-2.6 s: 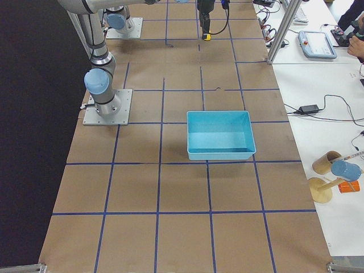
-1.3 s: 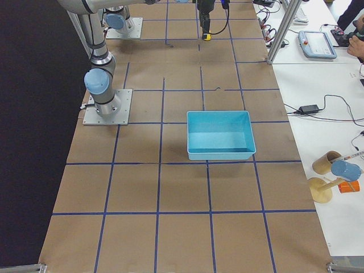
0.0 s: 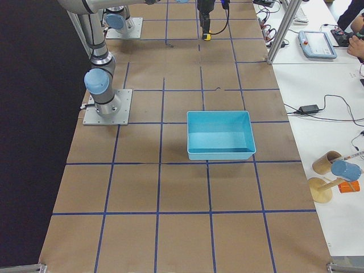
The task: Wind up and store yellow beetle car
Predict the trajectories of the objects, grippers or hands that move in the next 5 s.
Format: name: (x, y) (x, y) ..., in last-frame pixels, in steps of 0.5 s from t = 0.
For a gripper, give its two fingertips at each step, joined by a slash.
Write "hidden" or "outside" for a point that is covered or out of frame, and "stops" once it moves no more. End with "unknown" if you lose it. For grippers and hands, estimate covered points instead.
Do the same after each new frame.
robot's left gripper: outside/(199, 5) (201, 1)/(195, 7) (202, 6)/(191, 9) (202, 9)/(189, 10) (202, 13)/(189, 14) (203, 16)/(190, 15) (207, 18)/(195, 18) (211, 23)/(199, 23) (214, 27)/(202, 28) (213, 31)/(202, 31) (213, 32)/(202, 33)

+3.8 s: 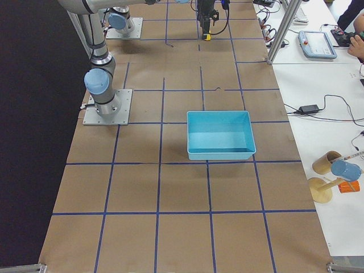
robot's left gripper: (213, 26)/(201, 26) (213, 29)/(202, 29) (213, 32)/(202, 32) (212, 32)/(203, 32) (210, 31)/(204, 31) (210, 31)/(205, 31) (210, 30)/(205, 30) (211, 28)/(206, 28) (211, 30)/(206, 30) (212, 31)/(207, 31) (213, 33)/(208, 33)

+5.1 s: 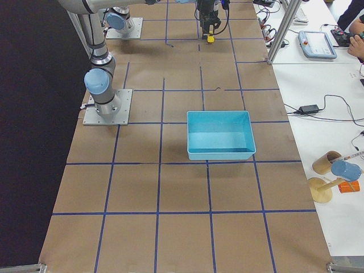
yellow beetle toy car: (210, 38) (210, 38) (209, 39) (209, 38) (209, 37) (209, 36) (209, 35) (208, 34) (208, 32) (208, 30) (208, 29)
robot's left gripper: (213, 33)/(208, 33) (212, 34)/(207, 35) (211, 35)/(206, 35) (211, 35)/(206, 35) (211, 33)/(206, 33) (211, 32)/(206, 32) (211, 31)/(206, 31) (211, 29)/(206, 29) (210, 28)/(205, 28) (210, 26)/(205, 26) (210, 25)/(205, 25)

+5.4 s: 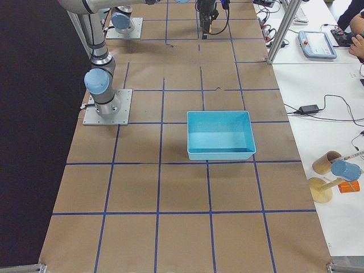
yellow beetle toy car: (208, 28) (210, 50) (212, 73) (216, 97) (217, 109) stops
robot's left gripper: (210, 24)/(205, 24) (211, 22)/(205, 22) (212, 22)/(205, 22) (213, 20)/(206, 21) (213, 19)/(206, 19) (214, 11)/(206, 12) (210, 1)/(203, 2) outside/(204, 2) outside outside outside
robot's right gripper: (202, 28)/(204, 39) (202, 28)/(204, 39) (202, 28)/(204, 39) (202, 28)/(204, 39) (202, 31)/(206, 42) (203, 45)/(214, 55) (208, 67)/(224, 75) (213, 86)/(229, 90) (213, 100)/(228, 99) (211, 106)/(225, 105) (212, 109)/(225, 108)

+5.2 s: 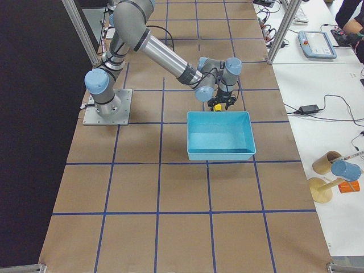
yellow beetle toy car: (217, 109) (219, 106) (221, 102) (221, 100) (218, 101) (217, 112) (216, 128) (214, 139) (213, 140) stops
robot's right gripper: (212, 110)/(225, 109) (215, 111)/(222, 111) (218, 106)/(225, 106) (217, 94)/(225, 94) (217, 95)/(223, 99) (218, 112)/(221, 119) (216, 130)/(216, 138) (214, 137)/(214, 144) (213, 135)/(214, 145) (212, 112)/(214, 127) (206, 72)/(206, 86)

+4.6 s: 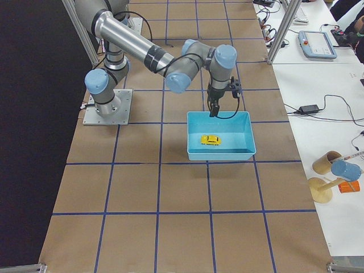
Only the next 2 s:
robot's right gripper: (210, 102)/(212, 116) (205, 63)/(205, 76) (201, 40)/(201, 51) (199, 32)/(199, 44) (198, 31)/(197, 43)

